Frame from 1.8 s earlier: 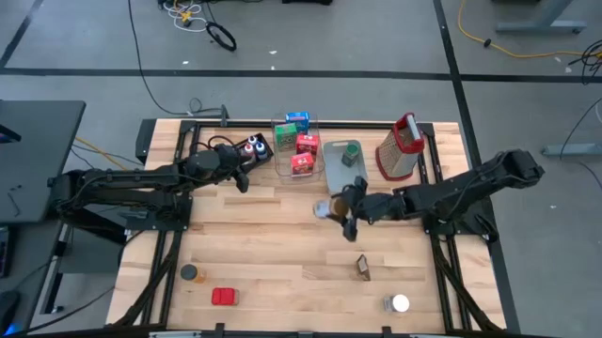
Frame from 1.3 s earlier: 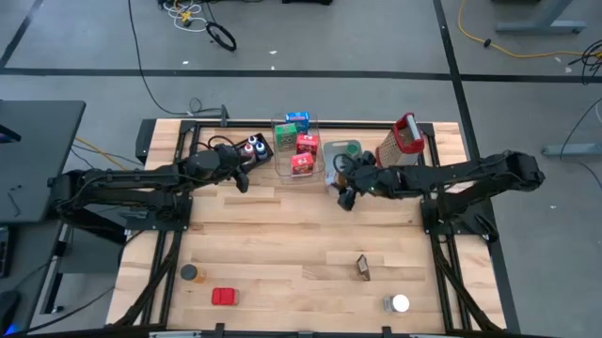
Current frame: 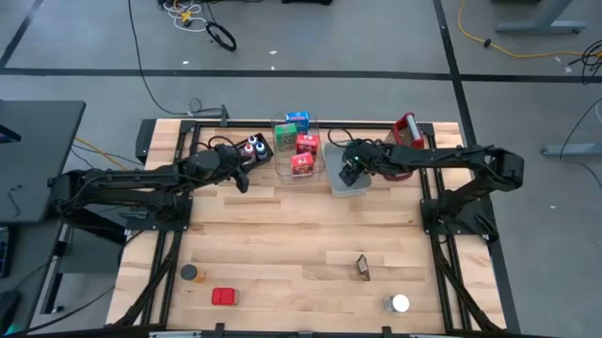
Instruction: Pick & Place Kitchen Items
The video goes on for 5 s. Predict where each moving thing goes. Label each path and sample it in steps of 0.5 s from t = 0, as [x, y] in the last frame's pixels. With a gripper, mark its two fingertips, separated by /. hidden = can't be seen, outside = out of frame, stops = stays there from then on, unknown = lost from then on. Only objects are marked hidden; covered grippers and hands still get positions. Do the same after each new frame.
red-lidded spice container: [225, 297] [225, 297] [225, 297] [225, 297] [225, 297] [225, 297] [225, 297] [224, 300] [231, 293] [237, 287] [241, 284]
robot's left gripper: [252, 158]/[256, 163] [252, 158]/[256, 163] [259, 166]/[262, 173] [267, 191]/[266, 199] [265, 229]/[262, 240] [263, 269]/[259, 280] [242, 274]/[238, 291] [227, 293]/[224, 310] [233, 284]/[229, 301] [236, 278]/[232, 298] [237, 278]/[234, 296]
robot's right gripper: [345, 168]/[358, 157] [342, 166]/[353, 153] [324, 194]/[331, 178] [313, 228]/[314, 209] [305, 229]/[305, 207] [299, 249]/[297, 228] stops

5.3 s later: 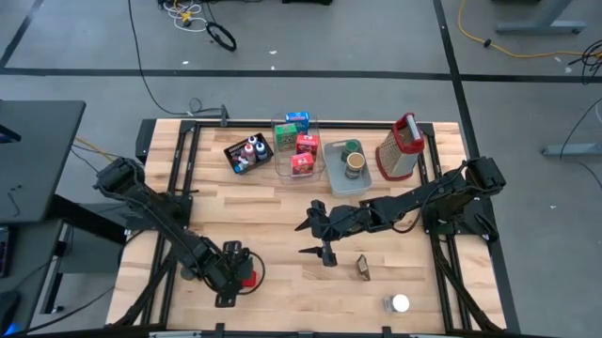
red-lidded spice container: [246, 279] [276, 256] [291, 246] [293, 242] [297, 235] [296, 234] [314, 199] [328, 171] [333, 157] stops
robot's left gripper: [243, 273]/[241, 288] [271, 251]/[269, 266] [283, 240]/[283, 255] [289, 233]/[290, 249] [290, 224]/[290, 241] [288, 217]/[289, 235] [261, 182]/[266, 201] [247, 172]/[251, 192] stops
robot's right gripper: [299, 252]/[296, 231] [297, 253]/[295, 232] [293, 255]/[291, 235] [292, 249]/[290, 232] [293, 246]/[292, 230] [291, 242]/[292, 228] [303, 215]/[308, 202] [325, 176]/[336, 169] [328, 159]/[340, 155] stops

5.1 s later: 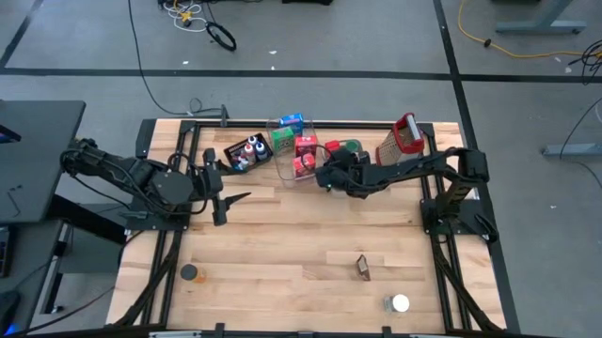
robot's left gripper: [247, 172]/[251, 192] [247, 173]/[251, 192] [247, 173]/[251, 192] [247, 173]/[251, 192] [247, 173]/[251, 192] [248, 178]/[252, 197] [256, 194]/[259, 211] [260, 192]/[263, 210] [259, 190]/[263, 207] [257, 185]/[263, 201] [257, 184]/[263, 200]
robot's right gripper: [329, 157]/[340, 153] [329, 157]/[340, 153] [328, 158]/[341, 152] [328, 158]/[341, 152] [321, 166]/[333, 157] [321, 215]/[328, 203] [349, 274]/[346, 261] [370, 304]/[367, 293] [382, 301]/[376, 286] [369, 275]/[367, 261] [367, 275]/[364, 260]

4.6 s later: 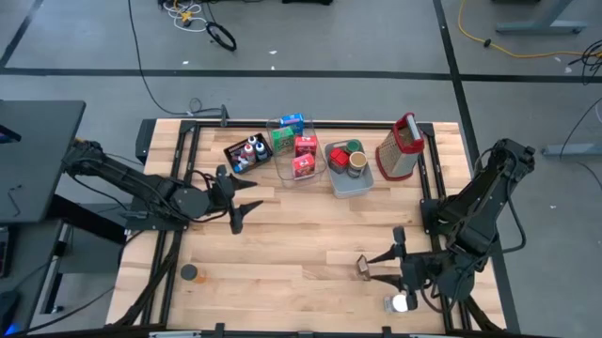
white-lidded shaker: [397, 303] [397, 303] [397, 303] [397, 303] [396, 302] [396, 301] hidden [386, 214] [374, 176] hidden hidden
robot's right gripper: [370, 277]/[367, 263] [369, 281]/[365, 263] [385, 304]/[379, 282] [393, 313]/[389, 293] [399, 309]/[396, 290] [398, 307]/[396, 292] [402, 271]/[404, 257] [386, 220]/[392, 208] [368, 180]/[379, 172] [359, 184]/[371, 177] [360, 183]/[372, 178]

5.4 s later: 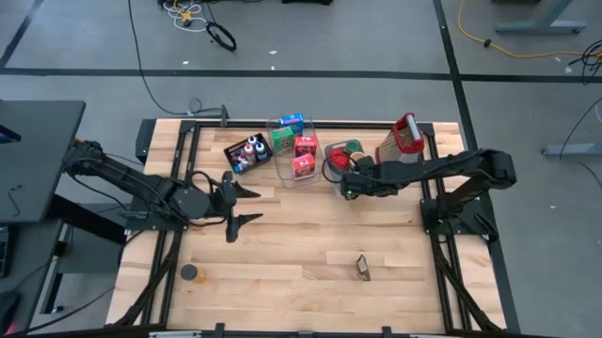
robot's left gripper: [261, 195]/[263, 213] [260, 196]/[263, 214] [261, 198]/[263, 215] [257, 210]/[253, 229] [229, 233]/[227, 248] [206, 262]/[207, 277] [194, 261]/[196, 277] [186, 265]/[188, 282] [185, 268]/[191, 282] [182, 269]/[186, 284] [194, 266]/[195, 273]
robot's right gripper: [358, 182]/[371, 178] [359, 182]/[374, 176] [360, 185]/[372, 178] [326, 215]/[331, 200] [317, 221]/[320, 205] stops

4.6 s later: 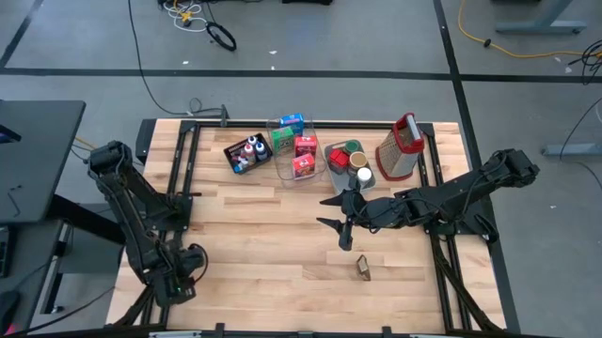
black-lidded orange spice jar: hidden hidden hidden hidden hidden hidden [192, 280] [198, 276] [220, 261] hidden hidden
robot's left gripper: [187, 268]/[191, 282] [200, 263]/[202, 270] [179, 281]/[181, 298] [167, 283]/[170, 300] [163, 291]/[163, 306] [199, 274]/[198, 287] [203, 266]/[203, 278] [210, 261]/[212, 272] [229, 242]/[232, 254] [245, 227]/[248, 235] [252, 238]/[253, 245]
robot's right gripper: [317, 219]/[320, 203] [316, 215]/[320, 199] [316, 212]/[319, 197] [316, 212]/[319, 197] [316, 212]/[319, 197] [315, 212]/[319, 197] [315, 212]/[319, 196] [315, 212]/[319, 196] [314, 206]/[317, 190] [313, 196]/[317, 181] [312, 196]/[317, 181]

